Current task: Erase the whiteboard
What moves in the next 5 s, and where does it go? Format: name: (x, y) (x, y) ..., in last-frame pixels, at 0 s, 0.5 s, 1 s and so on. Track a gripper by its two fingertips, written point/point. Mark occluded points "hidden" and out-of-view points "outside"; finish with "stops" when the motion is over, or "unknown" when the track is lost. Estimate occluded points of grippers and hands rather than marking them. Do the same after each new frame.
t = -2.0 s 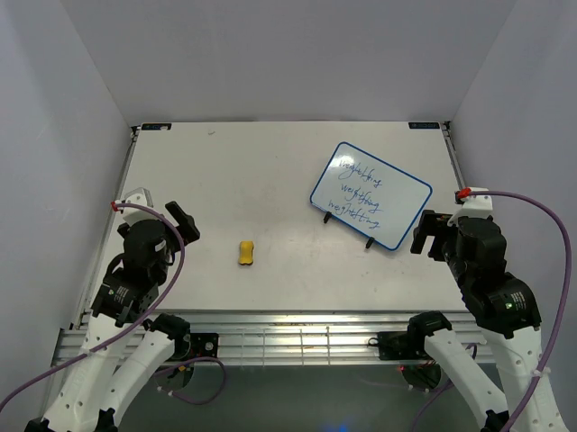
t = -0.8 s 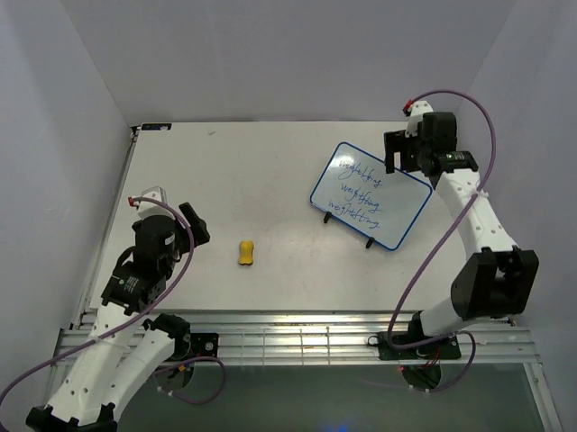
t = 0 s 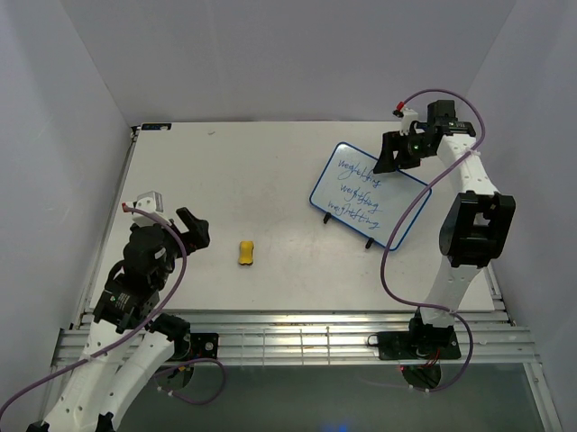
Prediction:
blue-framed whiteboard: (371, 196) (369, 200) (364, 202) (363, 203) (364, 203) (365, 202) (370, 188) (333, 195) (325, 243) (330, 249) (326, 255)
robot's left gripper: (175, 229)/(205, 221) (176, 229)/(206, 221) (176, 229)/(206, 221) (176, 229)/(206, 221) (176, 229)/(206, 221) (175, 229)/(205, 221) (171, 230)/(201, 221) (177, 232)/(206, 221) (215, 245)/(243, 236) (231, 253)/(254, 251) (240, 252)/(249, 252)
robot's right gripper: (374, 172)/(390, 169) (378, 177)/(388, 174) (377, 185)/(383, 183) (377, 186)/(382, 184) (376, 189)/(380, 188) (377, 187)/(378, 187) (384, 175)/(385, 175) (340, 190)/(340, 190) (334, 229)/(335, 229) (337, 235)/(338, 235) (334, 240)/(334, 240)

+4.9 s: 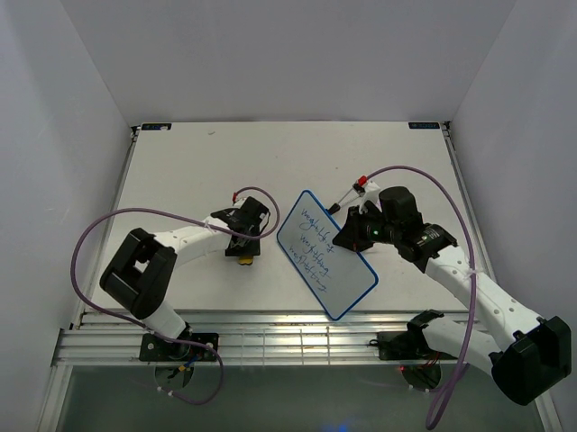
blue-framed whiteboard: (326, 255) (325, 256) (323, 256) (318, 260) (316, 261) (315, 258) (314, 257) (315, 256) (314, 254) (314, 258) (311, 261)
yellow eraser: (246, 253) (248, 247) (275, 223) (283, 214) (297, 221) (300, 226) (296, 222) (299, 220) (302, 211) (299, 202) (312, 218)
robot's left gripper: (237, 253)/(252, 252) (242, 246)/(253, 245) (270, 222)/(280, 225) (282, 211)/(291, 215) (289, 210)/(298, 215) (303, 230)/(312, 235) (280, 210)/(290, 214) (308, 224)/(318, 230) (287, 201)/(296, 205) (300, 203)/(310, 208) (309, 217)/(319, 222)
robot's right gripper: (334, 239)/(335, 239) (332, 239)/(333, 239) (330, 239)/(331, 239) (326, 242)/(327, 242) (324, 245)/(325, 244) (323, 240)/(323, 240) (324, 239)/(325, 238) (324, 239)/(325, 239) (323, 238)/(324, 238) (322, 241)/(323, 241) (320, 243)/(321, 243)

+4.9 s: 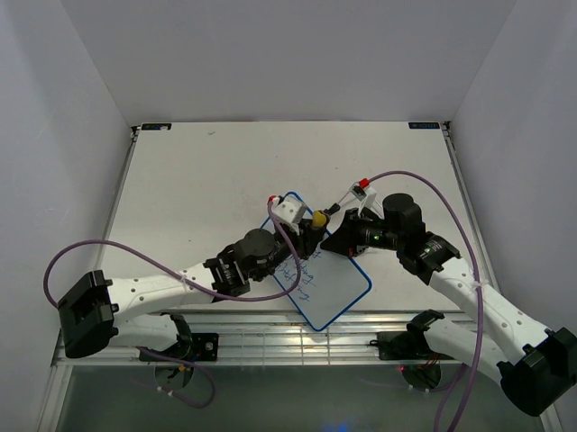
blue-framed whiteboard: (312, 261) (308, 257) (309, 258) (309, 258) (313, 251) (315, 247) (316, 250) (316, 248) (316, 240) stops
yellow eraser: (318, 222) (274, 190) (294, 218) (309, 240) (313, 239) (314, 222) (317, 211) (317, 226) (318, 240) stops
robot's left gripper: (314, 220)/(324, 226) (272, 191)/(282, 193) (302, 223)/(311, 228) (307, 241)/(316, 245) (299, 229)/(309, 232) (312, 235)/(322, 239) (312, 209)/(323, 212) (317, 245)/(326, 250) (310, 235)/(319, 240) (320, 247)/(329, 252) (301, 233)/(311, 236)
robot's right gripper: (321, 244)/(321, 243) (319, 240)/(319, 240) (320, 240)/(320, 240) (319, 241)/(320, 240) (321, 232)/(322, 232) (325, 232)/(326, 232) (325, 233)/(326, 233) (328, 238)/(329, 237) (325, 224)/(326, 224) (328, 228)/(329, 228) (327, 230)/(328, 230)

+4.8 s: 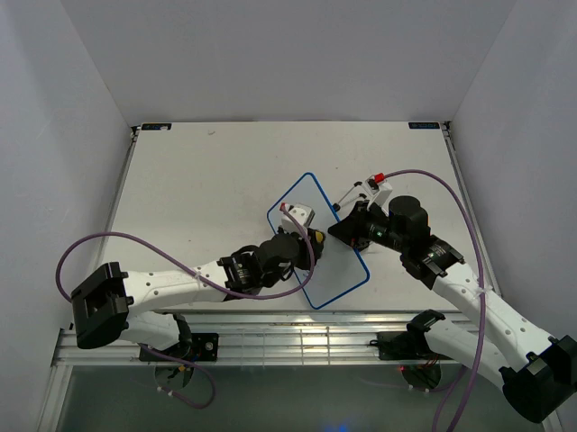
blue-framed whiteboard: (317, 240) (317, 246) (316, 251) (315, 258) (319, 250) (316, 252) stops
yellow eraser: (318, 239) (318, 240) (317, 241) (303, 230) (312, 226) (291, 210) (289, 225) (308, 231) (286, 224) (289, 230) (300, 238)
robot's left gripper: (311, 240)/(321, 244) (309, 240)/(319, 243) (311, 242)/(320, 246) (298, 232)/(307, 235) (308, 229)/(317, 233) (289, 212)/(298, 214) (285, 225)/(293, 228) (310, 233)/(319, 238) (286, 225)/(294, 227) (279, 230)/(287, 232) (302, 242)/(310, 246)
robot's right gripper: (328, 228)/(329, 228) (328, 232)/(328, 232) (326, 237)/(327, 237) (322, 241)/(323, 241) (324, 234)/(325, 234) (322, 236)/(323, 235) stops

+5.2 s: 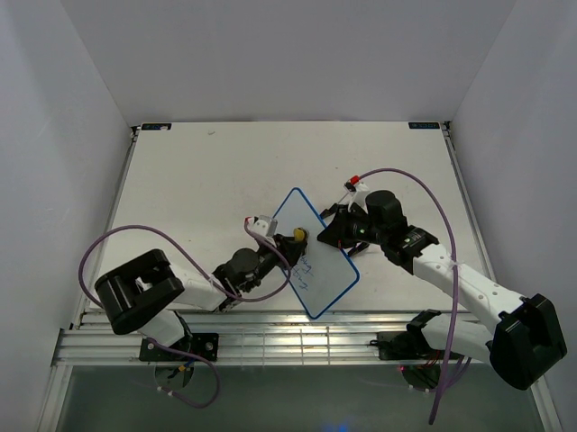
yellow eraser: (299, 238) (273, 225) (280, 233) (296, 236) (298, 236) (308, 243) (303, 246) (307, 259) (314, 262) (298, 247) (318, 251)
robot's left gripper: (298, 238)/(305, 241) (266, 226)/(274, 226) (269, 234)/(276, 234) (301, 239)/(308, 242) (296, 237)/(304, 239) (313, 250)/(321, 253) (294, 246)/(302, 248) (295, 257)/(303, 260) (317, 265)/(325, 270) (290, 243)/(299, 245) (322, 255)/(330, 259)

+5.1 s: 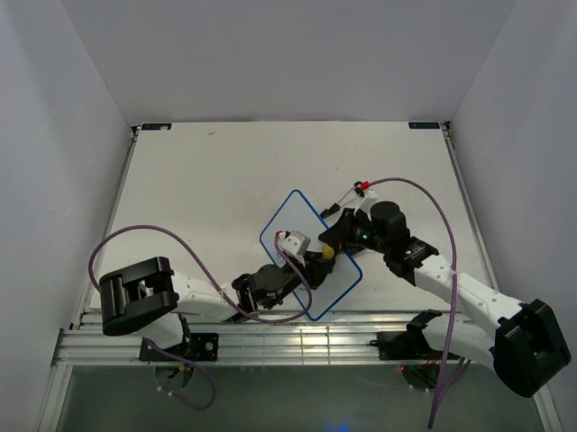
blue-framed whiteboard: (311, 255) (311, 256) (313, 256) (313, 252) (314, 255) (317, 252) (319, 252) (321, 251) (325, 249) (327, 247) (324, 251)
yellow eraser: (327, 255) (300, 262) (276, 237) (284, 243) (280, 251) (280, 245) (283, 248) (285, 248) (293, 245) (314, 246) (300, 257)
robot's left gripper: (327, 254)/(335, 260) (297, 262)/(305, 265) (272, 240)/(280, 239) (278, 239)/(287, 238) (283, 253)/(290, 250) (277, 246)/(284, 242) (298, 244)/(306, 241) (281, 246)/(289, 243) (287, 246)/(296, 243) (316, 246)/(324, 245) (297, 258)/(304, 257)
robot's right gripper: (319, 236)/(319, 236) (320, 237)/(321, 237) (320, 237)/(321, 237) (322, 235)/(322, 235) (326, 238)/(326, 238) (328, 237)/(328, 237) (329, 236)/(330, 236) (334, 237)/(335, 237) stops

